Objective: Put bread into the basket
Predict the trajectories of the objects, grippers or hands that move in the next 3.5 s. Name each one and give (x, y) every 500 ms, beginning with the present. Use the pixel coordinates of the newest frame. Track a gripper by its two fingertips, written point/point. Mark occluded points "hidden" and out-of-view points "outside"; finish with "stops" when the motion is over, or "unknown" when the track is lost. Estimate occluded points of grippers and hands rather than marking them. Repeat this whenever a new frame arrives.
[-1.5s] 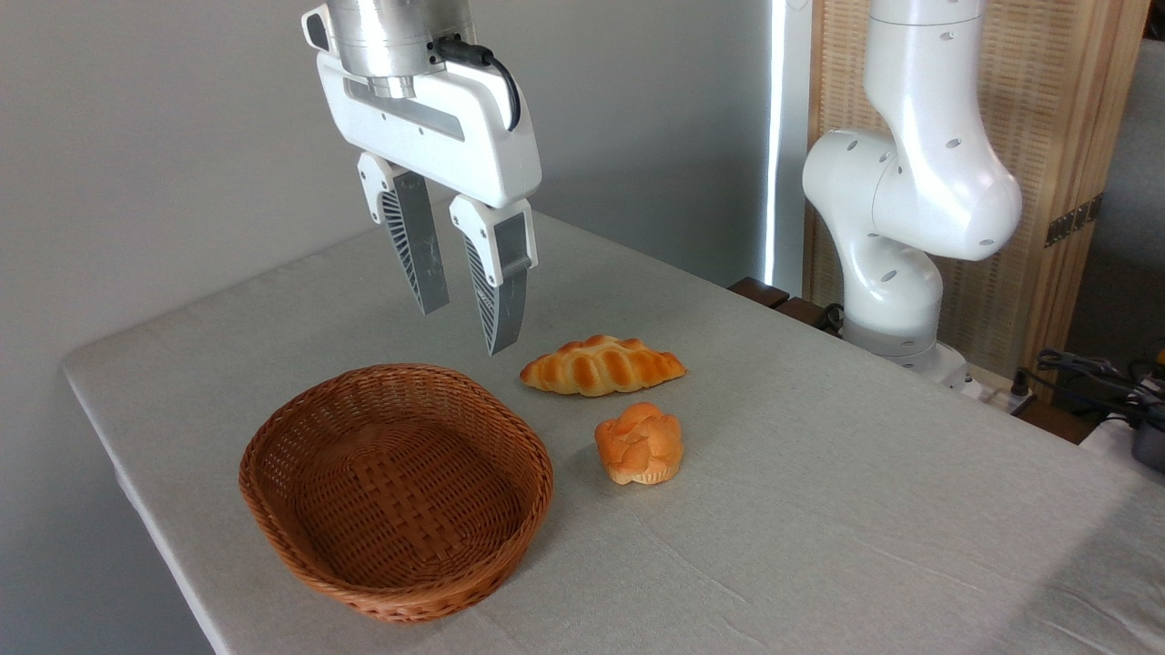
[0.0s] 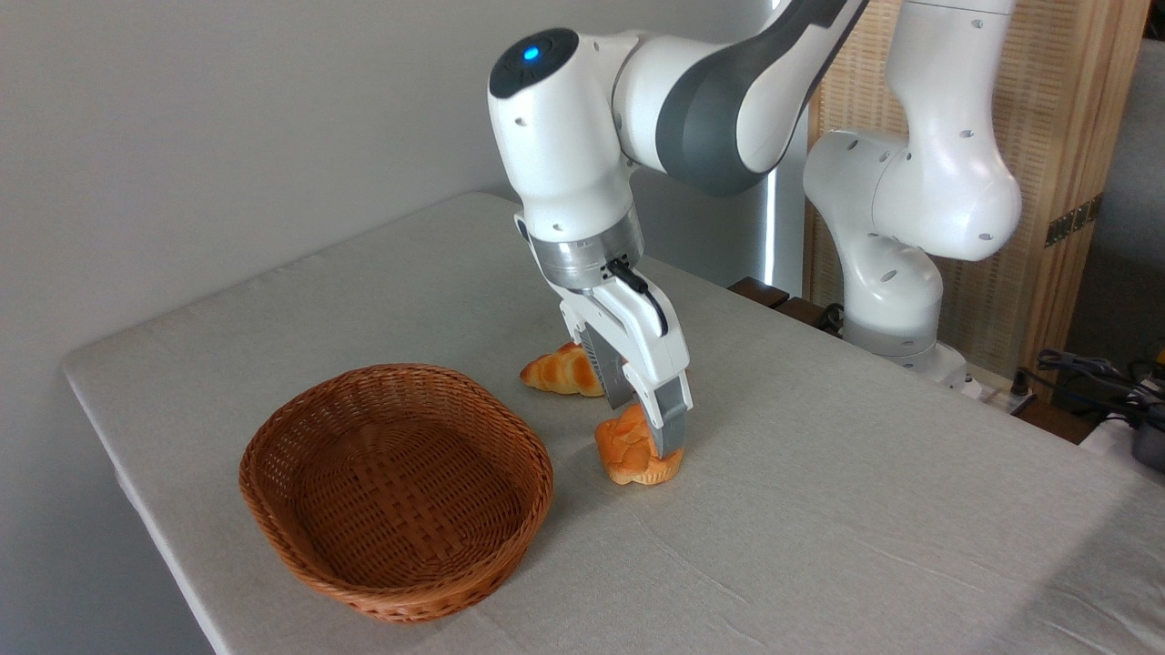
round bread roll: (639, 444) (582, 421) (526, 398) (480, 406) (450, 463) (425, 508) stops
robot gripper: (624, 408)/(668, 455) (568, 391)/(609, 428) (512, 374)/(549, 402) (470, 385)/(502, 409) (450, 438)/(473, 468) (433, 459)/(455, 495) (435, 352)/(481, 393) (447, 302)/(507, 344)

